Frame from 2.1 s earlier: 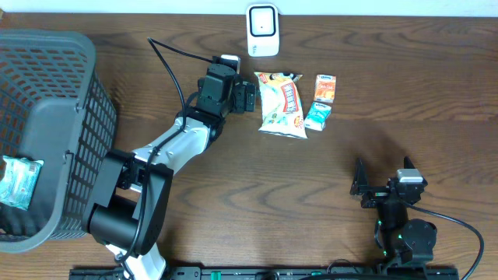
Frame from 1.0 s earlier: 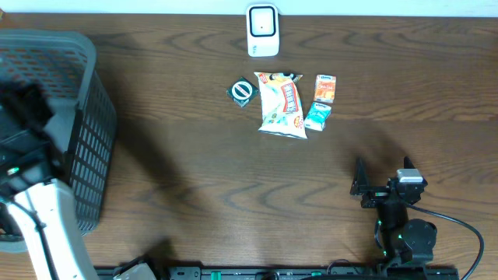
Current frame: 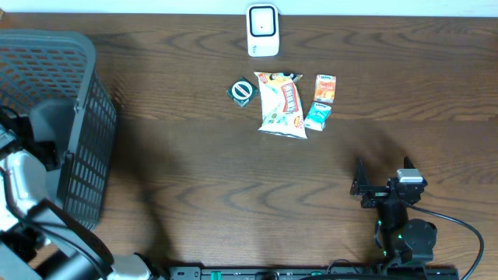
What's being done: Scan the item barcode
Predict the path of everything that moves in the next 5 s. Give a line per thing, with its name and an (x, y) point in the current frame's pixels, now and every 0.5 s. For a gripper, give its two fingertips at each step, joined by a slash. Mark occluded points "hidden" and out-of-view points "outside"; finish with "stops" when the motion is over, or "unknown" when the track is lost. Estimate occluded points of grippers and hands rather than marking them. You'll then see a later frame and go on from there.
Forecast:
left gripper: (8, 167)/(43, 159) (12, 171)/(37, 167) (16, 161)/(33, 158) (17, 126)/(35, 122) (44, 94)/(66, 90) (113, 94)/(144, 96) (181, 95)/(222, 103) (173, 92)/(228, 101) (136, 109)/(199, 114) (131, 114)/(195, 117) (131, 114)/(195, 117)

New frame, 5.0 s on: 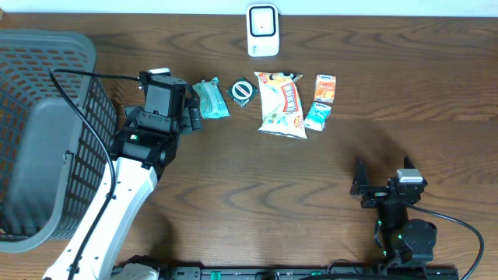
right gripper: (360, 159)/(407, 157) (360, 159)/(407, 157) (360, 159)/(407, 157) (351, 161)/(393, 155) (340, 165)/(376, 153) (365, 176)/(401, 147) (359, 125)/(405, 105) (327, 98)/(347, 97) (312, 100)/(323, 103) (292, 99)/(302, 103) (304, 84)/(310, 92)

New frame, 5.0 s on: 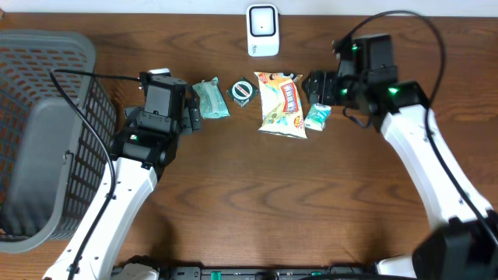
small teal tissue pack: (317, 116) (317, 116) (317, 116) (317, 117) (321, 116) (316, 108) (293, 99) (274, 85) (265, 89) (261, 92) (251, 97)
right gripper: (304, 84)/(310, 92) (320, 101)/(327, 100) (318, 108)/(326, 106) (316, 112)/(322, 111) (322, 113)/(325, 111) (317, 105)/(320, 103) (294, 97)/(296, 94) (274, 82)/(276, 79) (265, 86)/(267, 83) (261, 88)/(263, 85) (253, 93)/(254, 90)

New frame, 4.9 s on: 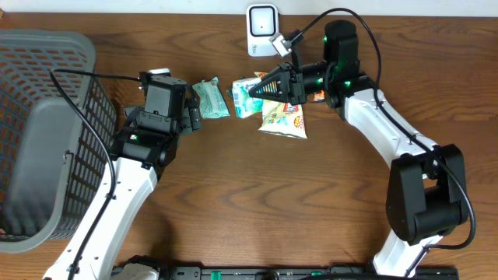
small teal tissue pack: (247, 97) (267, 96) hidden hidden hidden hidden (434, 54) (468, 82) (454, 65) stops
right gripper: (249, 93)/(251, 90) (267, 93)/(269, 91) (283, 59)/(286, 57) (273, 48)/(276, 46) (263, 38)/(267, 35) (299, 35)/(302, 32) (401, 46)/(404, 43) (424, 68)/(426, 50) (369, 53)/(377, 54) (323, 82)/(331, 86) (323, 89)/(328, 88)

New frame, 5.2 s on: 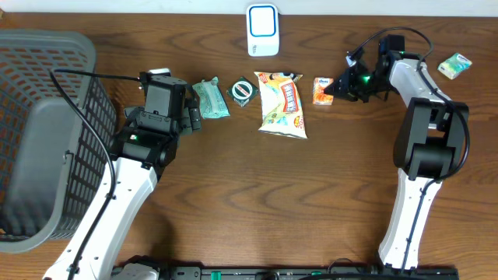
small orange tissue pack: (323, 91) (321, 81) (300, 72) (265, 75) (272, 51) (270, 53) hidden hidden hidden hidden hidden
right gripper: (324, 92)/(327, 89) (323, 82)/(325, 80) (303, 73)/(305, 71) (266, 75)/(268, 73) (275, 53)/(276, 50) (272, 54)/(275, 51) (267, 49)/(270, 46) (265, 42)/(268, 39) (262, 35)/(266, 32) (261, 36)/(264, 33) (266, 33)/(269, 30)

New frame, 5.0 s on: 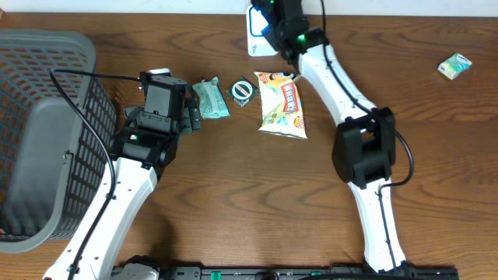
yellow snack bag: (281, 105) (281, 105) (281, 105) (281, 105) (281, 105) (281, 105) (281, 105) (282, 105) (278, 105) (270, 104) (260, 102)
right gripper: (266, 33)/(269, 30) (301, 45)/(307, 37) (337, 57)/(345, 44) (372, 68)/(384, 51) (305, 90)/(312, 75) (296, 90)/(300, 72) (282, 95)/(279, 74) (278, 104)/(272, 82) (281, 105)/(275, 85) (278, 105)/(272, 86) (272, 106)/(265, 88)

